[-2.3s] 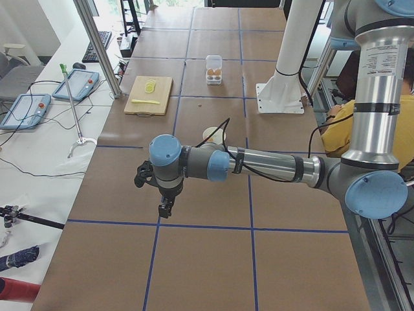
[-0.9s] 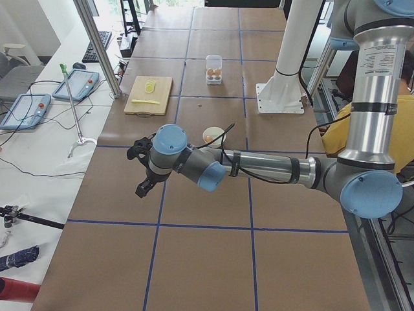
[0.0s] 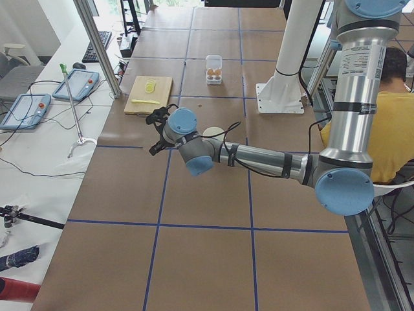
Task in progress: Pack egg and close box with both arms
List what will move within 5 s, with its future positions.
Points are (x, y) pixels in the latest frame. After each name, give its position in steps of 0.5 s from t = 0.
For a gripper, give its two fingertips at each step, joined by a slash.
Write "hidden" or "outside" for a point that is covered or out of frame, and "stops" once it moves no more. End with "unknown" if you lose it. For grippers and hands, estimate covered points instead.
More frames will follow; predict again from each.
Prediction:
robot's left gripper: (157, 150)/(173, 138) (180, 135)/(193, 124) (195, 134)/(205, 126) (203, 138)/(213, 130) (205, 139)/(214, 132) (206, 141)/(214, 134) (207, 142)/(215, 136) (208, 139)/(215, 133) stops

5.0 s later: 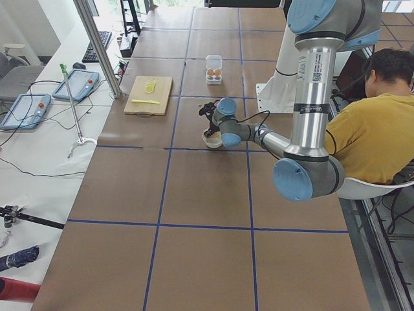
brown egg: (208, 135) (208, 129) (205, 119) (199, 100) (200, 86) (206, 78) (209, 73) (210, 73) (211, 72) (212, 74) (214, 76)
robot's left gripper: (208, 137)/(214, 131) (210, 133)/(217, 128) (206, 121)/(213, 116) (199, 101)/(206, 96) (199, 83)/(206, 79) (206, 75)/(213, 71) (210, 71)/(217, 68) (209, 71)/(215, 68) (209, 72)/(215, 69) (210, 75)/(217, 72) (211, 74)/(218, 72)

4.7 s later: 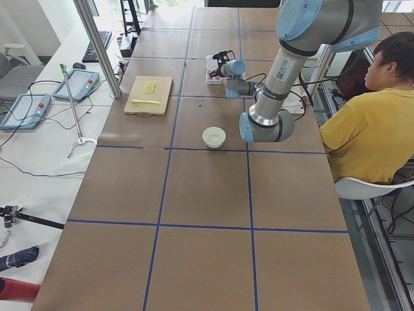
robot's left gripper: (210, 75)/(217, 72) (211, 74)/(218, 71) (210, 74)/(220, 70) (208, 70)/(220, 65) (199, 71)/(211, 66) (181, 86)/(194, 80) (159, 117)/(171, 108) (146, 167)/(158, 153) (155, 214)/(166, 194) (167, 227)/(177, 204) (167, 226)/(177, 203)
robot's right gripper: (209, 4)/outside (209, 4)/outside (209, 4)/outside (210, 4)/outside (210, 5)/outside (210, 5)/(208, 0) (210, 5)/(208, 0) (210, 5)/(208, 0) (209, 5)/outside (209, 7)/(207, 4) (209, 21)/(209, 20)

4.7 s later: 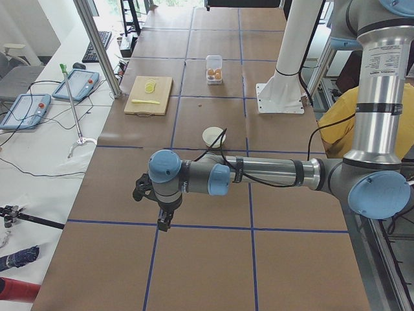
robot's left gripper: (168, 226)/(177, 204) (167, 225)/(177, 203) (167, 225)/(176, 202) (165, 223)/(175, 201) (165, 223)/(175, 201) (165, 223)/(175, 201) (165, 223)/(175, 201) (165, 223)/(175, 200) (165, 223)/(175, 200) (165, 223)/(175, 200) (161, 220)/(173, 199)
robot's right gripper: (208, 12)/(207, 9) (210, 27)/(210, 27) (208, 43)/(208, 43) (212, 57)/(212, 57) (211, 59)/(211, 59) (206, 52)/(206, 52) (206, 34)/(206, 34) (209, 15)/(208, 12) (217, 0)/outside (220, 0)/outside (222, 2)/outside

